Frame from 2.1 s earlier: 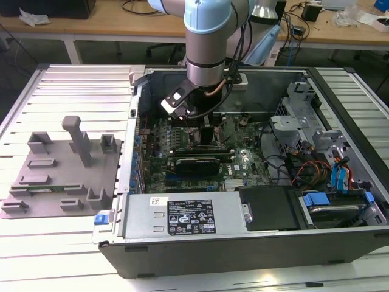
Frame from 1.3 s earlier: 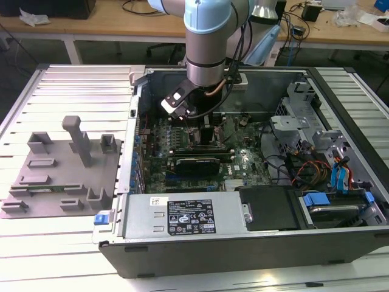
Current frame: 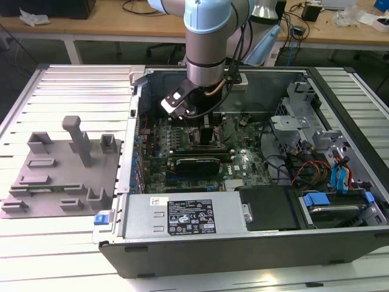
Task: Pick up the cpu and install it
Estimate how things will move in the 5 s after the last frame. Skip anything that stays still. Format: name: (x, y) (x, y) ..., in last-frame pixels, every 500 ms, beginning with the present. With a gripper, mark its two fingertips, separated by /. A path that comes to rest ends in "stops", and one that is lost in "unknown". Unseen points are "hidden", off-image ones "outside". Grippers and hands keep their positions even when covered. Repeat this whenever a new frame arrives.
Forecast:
gripper: (204, 145)/(203, 131) (204, 145)/(203, 131) (204, 146)/(202, 130) (204, 144)/(203, 128) (205, 142)/(203, 126) (204, 140)/(203, 129) stops

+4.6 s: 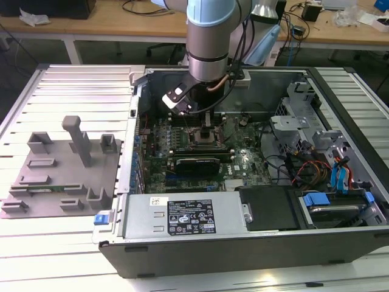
gripper: (204, 137)/(204, 137) (204, 137)/(204, 137) (204, 138)/(204, 138) (204, 138)/(204, 137) (204, 135)/(204, 135) (205, 131)/(205, 131) (206, 129)/(206, 128) stops

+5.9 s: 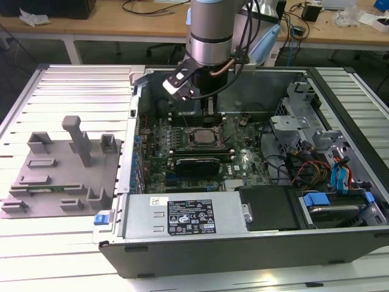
gripper: (206, 127)/(206, 127) (207, 125)/(207, 124) (208, 119)/(208, 118) (208, 114)/(208, 114) (215, 114)/(215, 114) (227, 114)/(227, 114) (242, 114)/(242, 114) (250, 115)/(249, 115) (248, 119)/(248, 119) (247, 123)/(247, 123) (243, 125)/(243, 125)

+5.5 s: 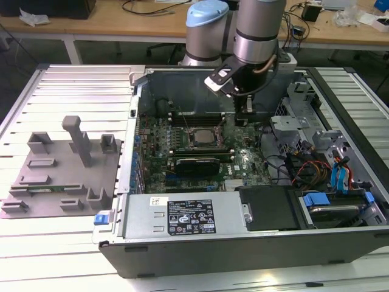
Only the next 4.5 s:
metal CPU socket cover: (226, 129) (221, 131) (215, 133) (209, 135) (205, 137) stops
gripper: (237, 125)/(237, 125) (228, 125)/(228, 125) (219, 126)/(219, 125) stops

